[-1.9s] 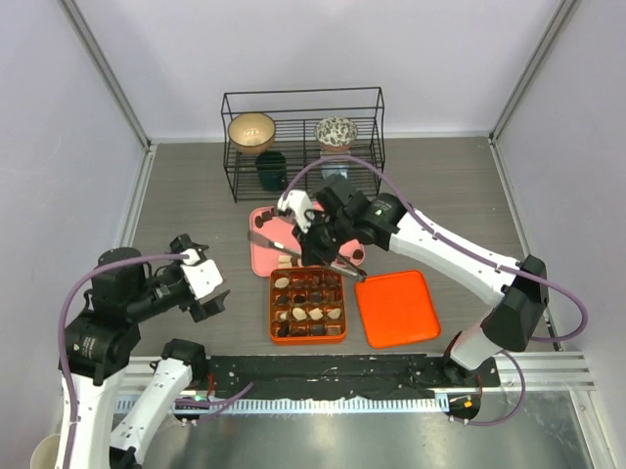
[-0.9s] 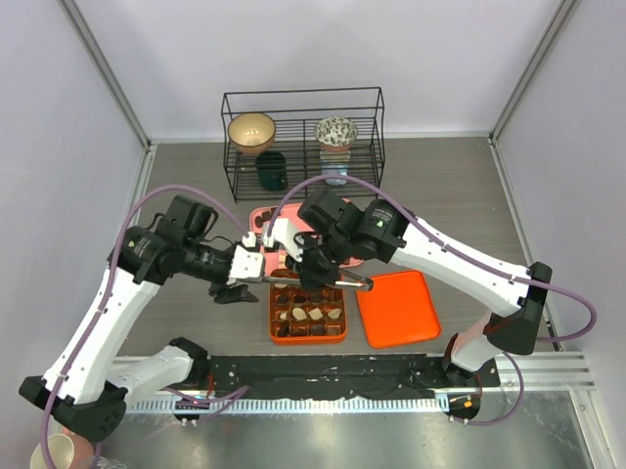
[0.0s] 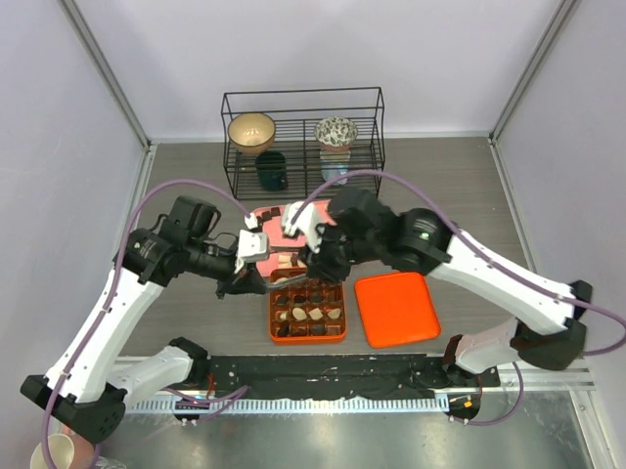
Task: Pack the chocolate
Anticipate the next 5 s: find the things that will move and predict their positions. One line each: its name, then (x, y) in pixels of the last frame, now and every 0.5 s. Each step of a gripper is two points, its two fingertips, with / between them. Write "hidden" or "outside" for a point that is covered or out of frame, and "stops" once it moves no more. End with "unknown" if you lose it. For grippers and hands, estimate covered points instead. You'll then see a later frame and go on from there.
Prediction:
metal tongs: (308, 269) (334, 224) (331, 184) (296, 158) (297, 168) (299, 177) (298, 183) (297, 184) (298, 189) (316, 191) (336, 202)
robot's left gripper: (268, 290)/(268, 291) (296, 255)/(297, 255) (288, 207)/(288, 207) (260, 201)/(260, 201) (261, 210)/(261, 211) (260, 218)/(260, 219) (260, 222)/(260, 223) (260, 223)/(260, 223) (262, 227)/(264, 240) (227, 227)/(252, 247) (207, 254)/(236, 270)
robot's right gripper: (308, 273)/(311, 262) (350, 234)/(377, 196) (328, 224)/(356, 190) (326, 173)/(343, 155) (322, 167)/(326, 143) (318, 166)/(322, 143) (305, 171)/(305, 151) (293, 182)/(292, 168) (293, 186)/(293, 182) (315, 182)/(318, 177) (327, 206)/(332, 202)

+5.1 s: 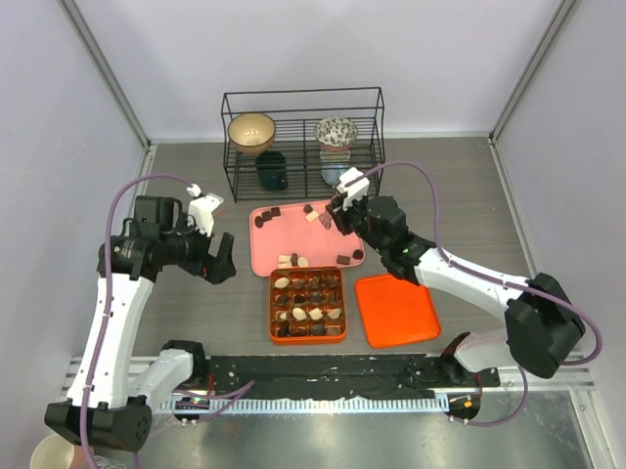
metal tongs: (337, 203) (324, 200) (320, 198) (315, 193) (311, 188) (306, 187) (302, 190) (304, 191) (316, 209) (334, 270) (335, 294)
rectangular white chocolate: (312, 216) (312, 216) (312, 216) (312, 216) (312, 216) (312, 216) hidden hidden (320, 235) (337, 304) (340, 328)
robot's left gripper: (207, 255)/(235, 271) (200, 256)/(229, 272) (198, 255)/(227, 272) (196, 256)/(225, 274) (196, 256)/(224, 274) (195, 256)/(223, 275) (194, 256)/(222, 276) (192, 257)/(220, 276) (191, 259)/(218, 279) stops
robot's right gripper: (327, 205)/(332, 202) (318, 196)/(323, 193) (314, 192)/(321, 188) (311, 194)/(324, 188) (307, 194)/(321, 187) (297, 189)/(312, 180) (297, 190)/(311, 181) (298, 191)/(308, 185) (310, 205)/(319, 197) (328, 281)/(334, 271) (329, 294)/(334, 284)

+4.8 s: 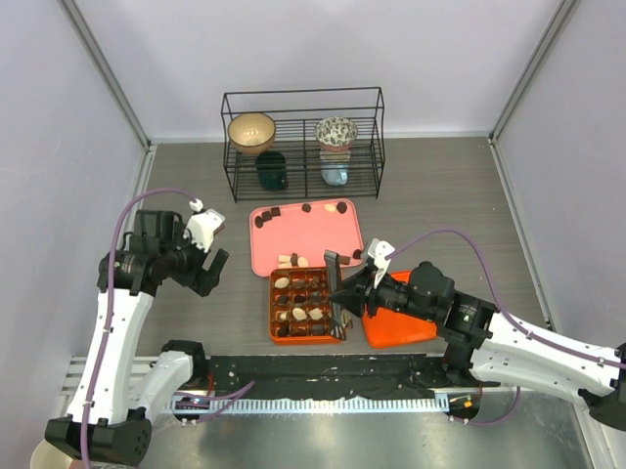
metal tongs: (335, 295) (334, 290) (363, 259) (393, 227) (419, 202) (422, 211) (426, 219) (429, 225) stops
robot's left gripper: (191, 262)/(218, 281) (189, 263)/(218, 283) (188, 263)/(218, 283) (187, 262)/(217, 283) (185, 263)/(215, 285) (183, 265)/(213, 289) (183, 266)/(212, 290) (194, 262)/(222, 287) (275, 246)/(285, 280) (352, 254)/(355, 277) (380, 258)/(383, 277)
robot's right gripper: (330, 295)/(335, 285) (327, 291)/(332, 281) (328, 292)/(336, 278) (352, 250)/(359, 244) (418, 198)/(425, 197) (417, 203)/(427, 202) (414, 218)/(434, 216) (413, 212)/(440, 212) (421, 172)/(455, 183) (447, 177)/(481, 192) (474, 185)/(506, 203)

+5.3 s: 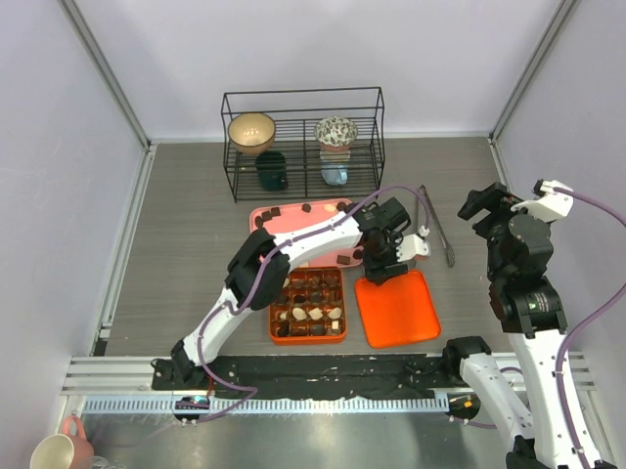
orange square lid: (397, 308) (397, 308) (395, 310) (384, 296) (357, 260) (326, 219) (314, 200) (317, 198) (327, 195) (331, 203) (327, 205)
robot's left gripper: (380, 266)/(381, 285) (380, 272)/(380, 289) (379, 279)/(379, 281) (371, 266)/(371, 267) (368, 207)/(368, 208) (312, 171)/(312, 172) (296, 180)/(296, 181) (311, 188)/(311, 188) (321, 188)/(321, 188) (325, 205)/(325, 205) (314, 230)/(314, 231)
robot's right gripper: (472, 191)/(505, 208) (471, 193)/(503, 210) (469, 195)/(501, 210) (469, 198)/(499, 213) (472, 201)/(501, 218) (424, 185)/(447, 207) (379, 198)/(376, 231) (371, 182)/(361, 217) (350, 181)/(341, 217) (347, 178)/(338, 211) (343, 183)/(338, 196)

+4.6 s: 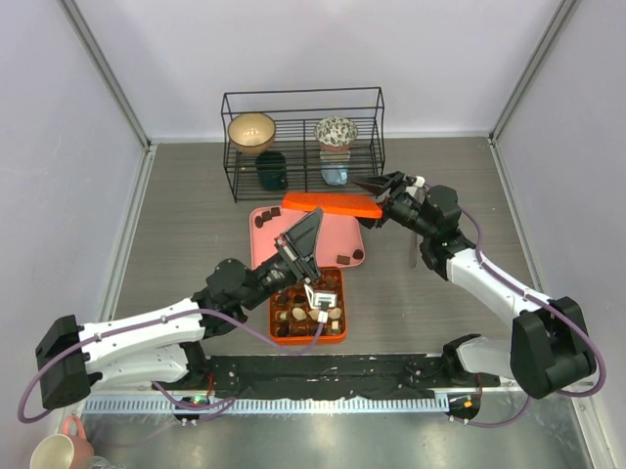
orange square lid: (332, 205) (326, 205) (327, 199) (337, 219) (341, 266) (329, 288) (321, 288) (320, 296) stops
robot's left gripper: (323, 211)/(323, 211) (312, 233)/(311, 234) (293, 242)/(285, 246) (234, 171)/(250, 204) (220, 172)/(247, 204) (196, 233)/(223, 243) (215, 254)/(231, 258) (214, 262)/(234, 267) stops
robot's right gripper: (347, 180)/(340, 202) (343, 182)/(339, 194) (343, 179)/(341, 182) (344, 195)/(345, 197) (345, 247)/(346, 248) (329, 263)/(330, 264) (327, 265)/(328, 267) (326, 275)/(327, 277) (326, 279)/(333, 284) (320, 281)/(335, 284) (321, 282)/(345, 283)

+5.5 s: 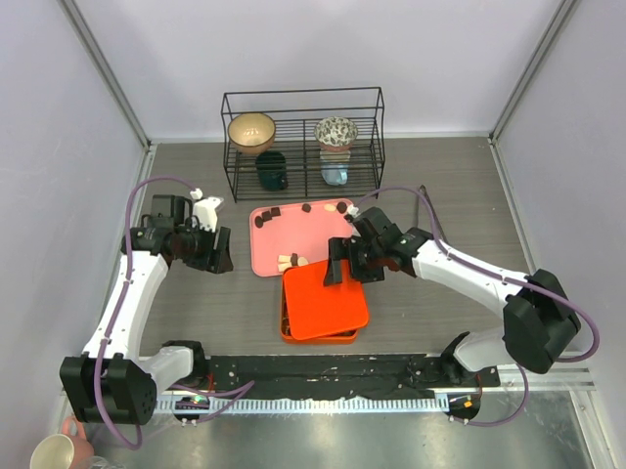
robot's right gripper: (326, 283)/(354, 281) (337, 283)/(369, 280) (362, 280)/(389, 278) (387, 311)/(396, 311) (374, 321)/(382, 321) (371, 329)/(379, 329) (371, 332)/(378, 331) (362, 329)/(368, 328) (361, 326)/(366, 325) (364, 322)/(369, 321) (358, 314)/(361, 313)

